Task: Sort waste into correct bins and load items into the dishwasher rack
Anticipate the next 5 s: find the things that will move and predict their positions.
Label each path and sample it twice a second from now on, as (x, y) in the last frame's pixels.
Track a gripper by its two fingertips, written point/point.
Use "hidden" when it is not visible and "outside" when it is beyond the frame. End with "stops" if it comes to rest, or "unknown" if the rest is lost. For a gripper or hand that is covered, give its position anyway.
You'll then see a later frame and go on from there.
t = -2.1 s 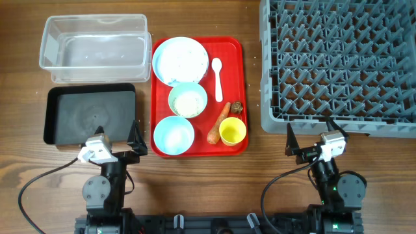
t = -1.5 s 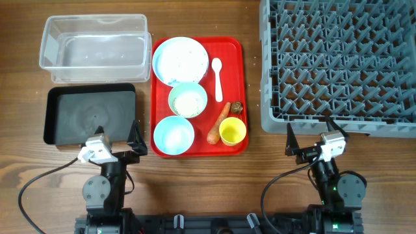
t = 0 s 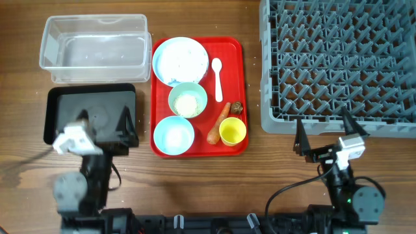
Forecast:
green bowl: (188, 99) (188, 99) (188, 99) (188, 99) (188, 99) (188, 99) (186, 91) (107, 106) (90, 106) (83, 97) (84, 94)
white rice: (187, 104) (187, 104) (187, 104) (187, 104) hidden hidden hidden (106, 109) (87, 119) (81, 123) (83, 122)
robot's left gripper: (88, 110)/(126, 108) (100, 68)/(136, 63) (179, 83)/(206, 88) (203, 95)/(214, 99) (200, 104)/(208, 106) (200, 109)/(207, 110) (209, 97)/(209, 97) (124, 89)/(124, 89) (82, 98)/(82, 98) (77, 91)/(77, 91) (74, 85)/(74, 85)
robot's right gripper: (299, 117)/(340, 107) (292, 59)/(327, 49) (276, 61)/(301, 54) (278, 64)/(302, 59) (277, 66)/(301, 61) (276, 69)/(300, 65) (279, 68)/(303, 65) stops

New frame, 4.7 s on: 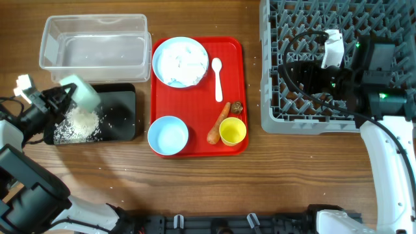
green bowl: (81, 93) (89, 94) (139, 77) (181, 92) (197, 99) (195, 101) (195, 102) (195, 102) (199, 102) stops
light blue bowl: (168, 135) (168, 135) (168, 135) (168, 135) (168, 136) (166, 136) (161, 131) (148, 113) (155, 108) (158, 115) hidden
robot's left gripper: (75, 86)/(75, 86) (75, 86)/(75, 86) (145, 69)/(145, 69) (203, 104)/(217, 113) (177, 108)/(198, 110) (177, 139)/(184, 138) (179, 124)/(179, 124) (126, 94)/(126, 94) (141, 92)/(156, 88) (169, 118)/(184, 122) (175, 104)/(175, 104)

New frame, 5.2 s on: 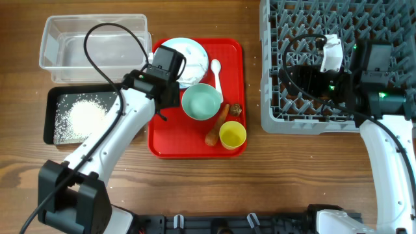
light blue bowl: hidden (139, 76) (161, 79) (181, 77) (179, 65) (176, 92) (172, 118) (170, 134) (170, 134) (179, 133) (259, 63)
robot's left gripper: (161, 96)/(161, 96) (161, 70)/(161, 70) (180, 77)/(180, 77) (198, 77)/(198, 77) (207, 54)/(207, 54) (191, 119)/(191, 119) (150, 90)/(176, 87) (114, 90)/(139, 78) (119, 103)/(148, 89) (119, 106)/(149, 92) (119, 94)/(148, 80)
robot's right gripper: (280, 74)/(305, 73) (280, 74)/(306, 73) (282, 71)/(308, 71) (282, 69)/(308, 71) (284, 67)/(310, 69) (283, 70)/(309, 72) (258, 68)/(281, 67) (182, 134)/(201, 124) (181, 128)/(198, 119) (192, 132)/(192, 132) (287, 63)/(288, 63)

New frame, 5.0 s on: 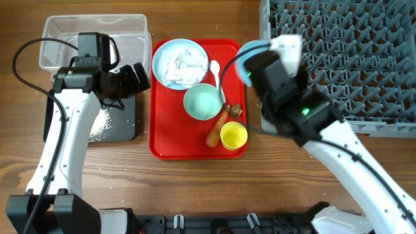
green bowl: (203, 101) (203, 101) (203, 101) (203, 101) (203, 101) (203, 101) (199, 109) (180, 115) (194, 119) (194, 116) (196, 120)
light blue bowl: (259, 63) (308, 10) (292, 30) (284, 52) hidden (284, 53) stops
robot's left gripper: (119, 94)/(148, 80) (117, 83)/(146, 70) (115, 83)/(145, 69) (115, 83)/(145, 70) (164, 77)/(194, 83) (187, 103)/(202, 105) (180, 119)/(185, 119) (164, 117)/(164, 117) (171, 75)/(171, 75) (171, 85)/(196, 88) (188, 101)/(205, 109)
robot's right gripper: (287, 63)/(288, 63) (317, 6)/(318, 6) (288, 34)/(299, 27) (263, 27)/(297, 18) (254, 29)/(287, 28) (272, 51)/(301, 54) (271, 54)/(299, 57) (271, 54)/(299, 57) (271, 54)/(299, 57) (269, 56)/(297, 58) (268, 60)/(295, 63)

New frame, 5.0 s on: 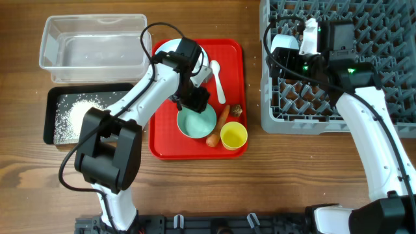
green bowl: (196, 120) (202, 116) (212, 54) (229, 60) (312, 52) (319, 35) (326, 18) (317, 23) (301, 31) (296, 27) (296, 27)
robot's left gripper: (188, 101)/(205, 109) (186, 115)/(186, 115) (191, 51)/(191, 51) (208, 57)/(208, 57) (174, 54)/(195, 54) (123, 49)/(148, 43) (121, 51)/(145, 46) (122, 51)/(145, 46) (121, 51)/(145, 46) (123, 53)/(149, 47) (162, 49)/(194, 50)
robot's right gripper: (268, 60)/(295, 63) (268, 62)/(295, 65) (257, 58)/(283, 59) (247, 57)/(249, 57) (349, 58)/(349, 58) (350, 61)/(350, 61) (347, 3)/(347, 3) (322, 9)/(326, 7) (300, 1)/outside (276, 17)/(314, 9) (250, 51)/(277, 51)

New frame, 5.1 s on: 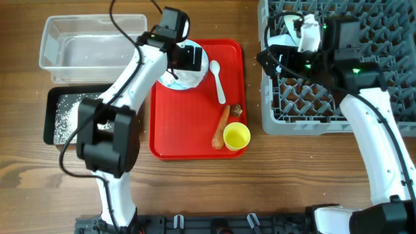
crumpled white napkin: (184, 67) (183, 69) (144, 12) (131, 31) (117, 51) (114, 55) stops
red snack wrapper: hidden (202, 75) (193, 73) (193, 73) (193, 73) (193, 73) (196, 74) (202, 76) hidden hidden (96, 60)
robot's left gripper: (168, 57)/(197, 60) (186, 70)/(186, 70) (137, 21)/(137, 21) (101, 30)/(132, 25) (85, 29)/(114, 21) (174, 59)/(200, 66) (178, 71)/(198, 63) (186, 74)/(207, 67) (201, 73)/(216, 77) (190, 44)/(190, 44) (100, 45)/(130, 35)
robot's right gripper: (257, 57)/(285, 58) (262, 62)/(291, 64) (262, 63)/(291, 65) (262, 65)/(291, 67) (262, 67)/(291, 69) (264, 70)/(294, 72) (265, 72)/(294, 74) (264, 72)/(293, 74) (264, 74)/(294, 77) (264, 74)/(294, 77) (264, 70)/(293, 72)

